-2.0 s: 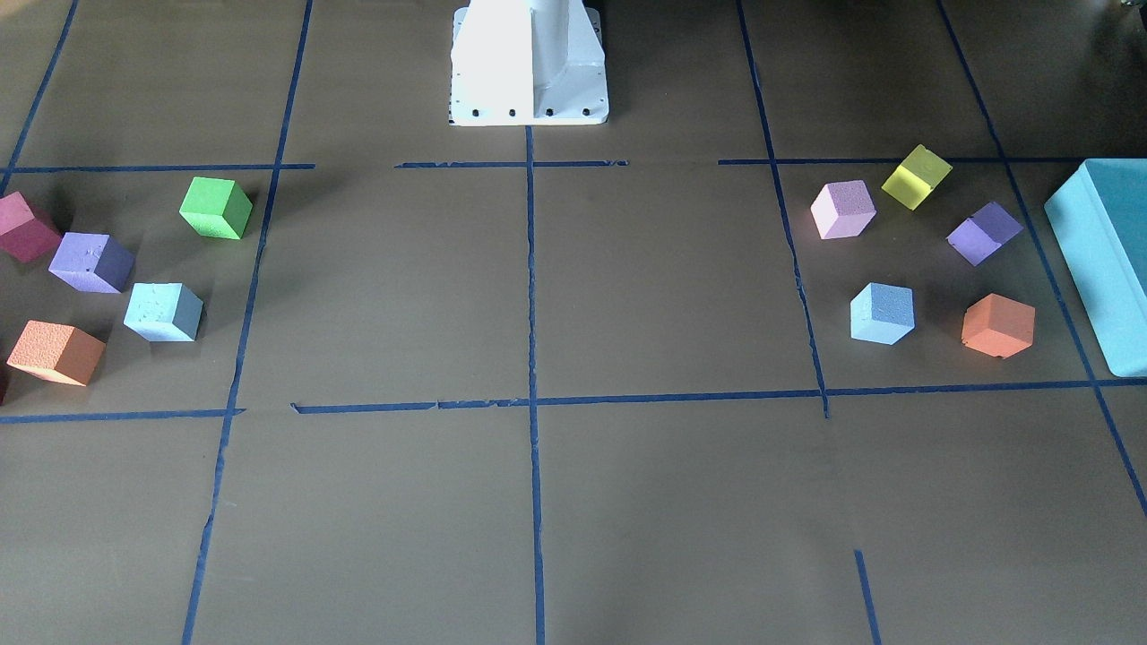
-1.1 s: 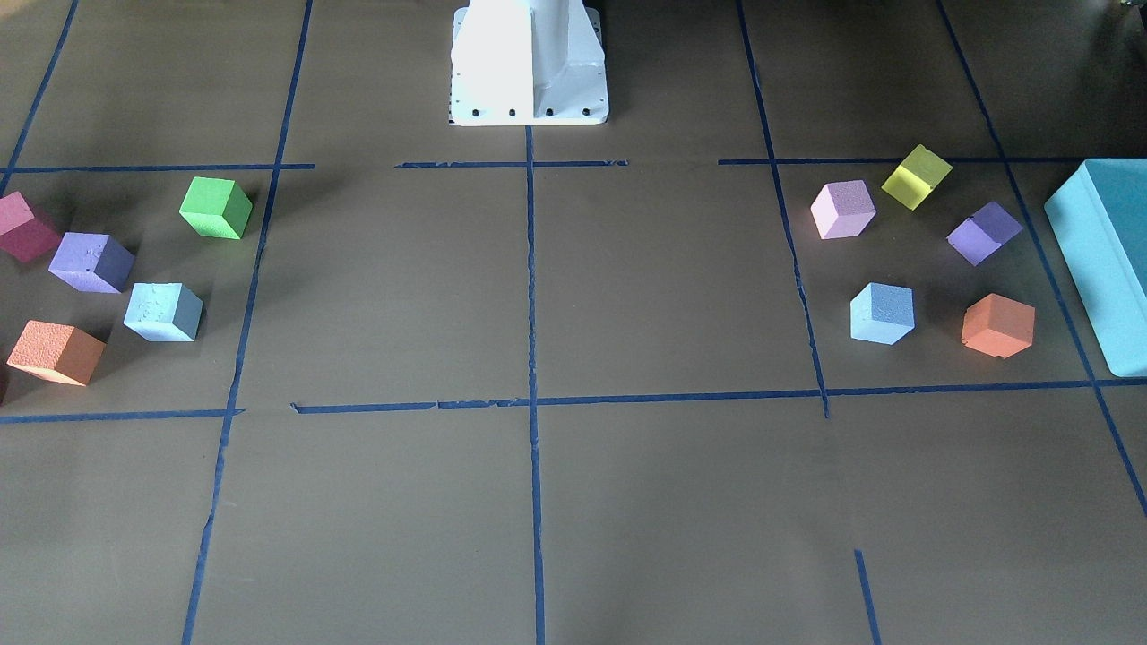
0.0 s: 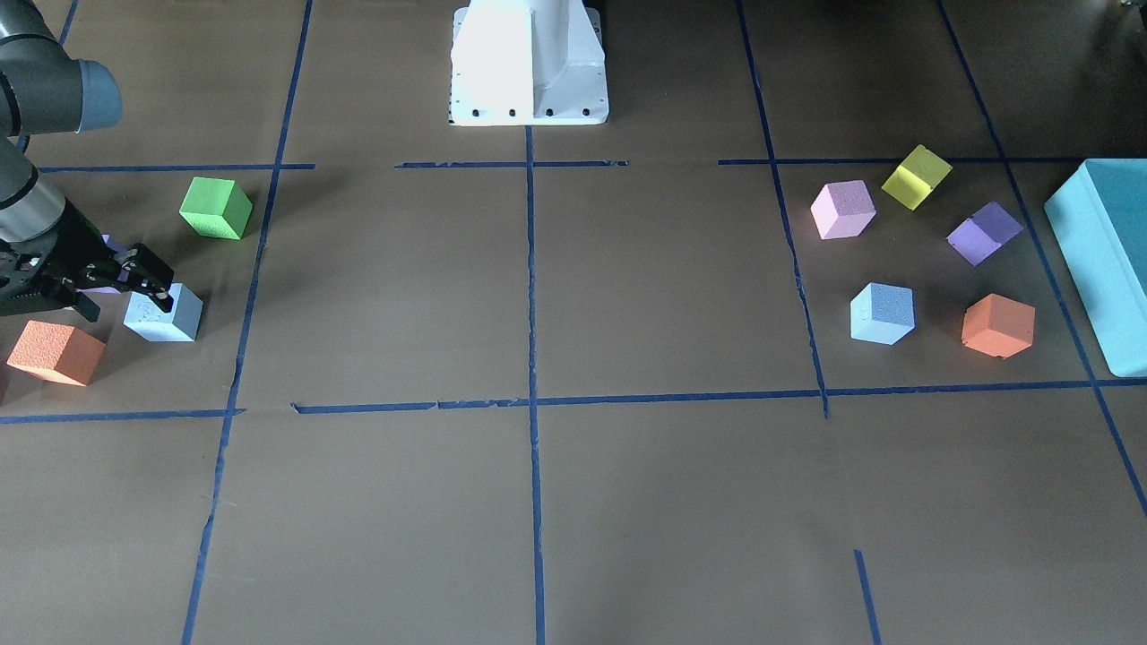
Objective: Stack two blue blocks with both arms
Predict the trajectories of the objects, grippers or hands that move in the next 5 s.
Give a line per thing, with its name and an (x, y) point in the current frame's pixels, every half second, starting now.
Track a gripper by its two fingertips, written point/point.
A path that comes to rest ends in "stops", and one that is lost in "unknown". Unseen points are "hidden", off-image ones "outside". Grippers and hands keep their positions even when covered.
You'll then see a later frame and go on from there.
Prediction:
light blue block: (163, 312) (170, 313) (177, 315) (184, 317) (304, 315) (435, 312) (552, 311) (547, 319) stops
robot's left gripper: outside outside outside outside outside outside outside outside outside outside outside/(1129, 231)
robot's right gripper: (167, 309)/(98, 318) (182, 309)/(114, 317) (193, 310)/(127, 317) (204, 315)/(161, 322) (378, 317)/(335, 324) (554, 318)/(512, 319) (570, 314)/(529, 314) (571, 317)/(513, 316) (534, 332)/(463, 335) (269, 348)/(183, 368) outside

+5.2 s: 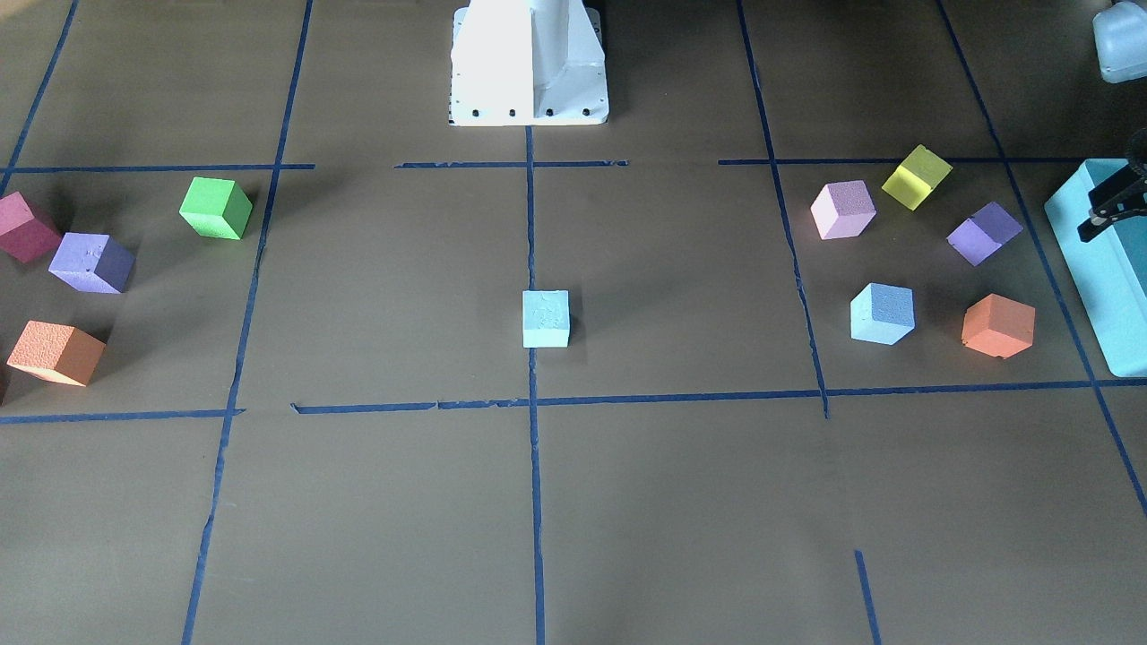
light blue block: (882, 314) (882, 314) (882, 314) (882, 314) (875, 313) (773, 305) (672, 298) (570, 290) (560, 292) (553, 293) (548, 294)
robot's left gripper: outside/(1086, 237) (1028, 274)/(962, 263) (951, 298)/(889, 290) (917, 311)/(857, 301) (902, 321)/(845, 311) (865, 320)/(827, 313) (734, 293)/(692, 291) (587, 293)/(546, 295) (565, 300)/(524, 301) (568, 305)/(527, 305) (588, 305)/(520, 305)

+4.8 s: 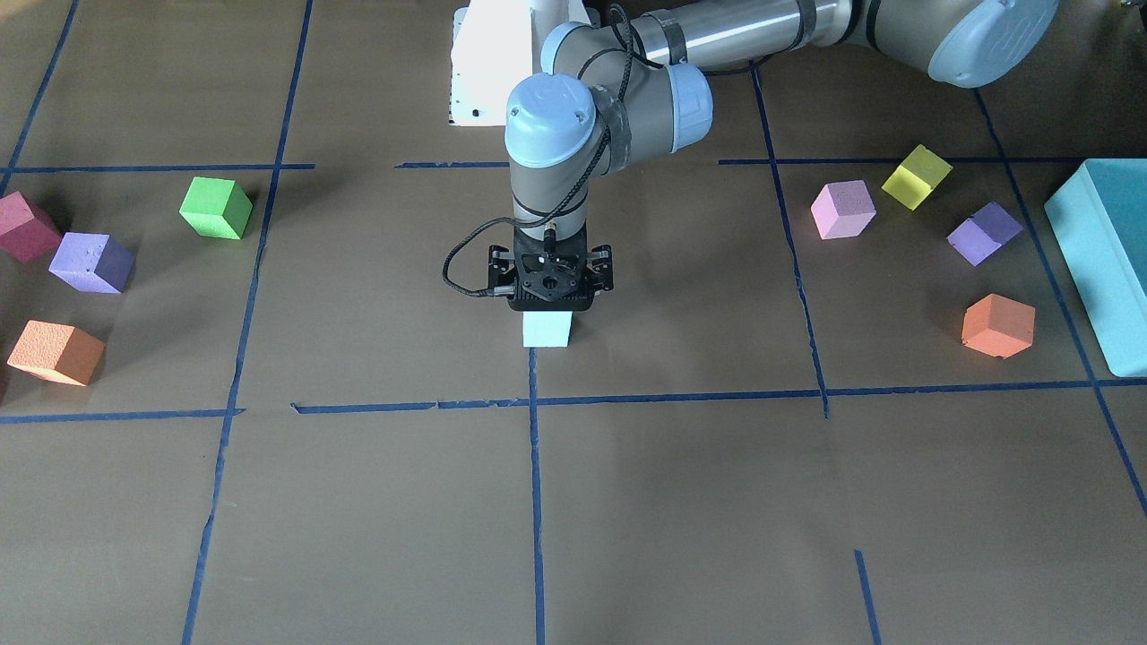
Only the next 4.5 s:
robot's left gripper: (582, 303)/(517, 303) (619, 303)/(549, 302) (802, 299)/(730, 288) (1101, 274)/(1026, 253) outside outside stops

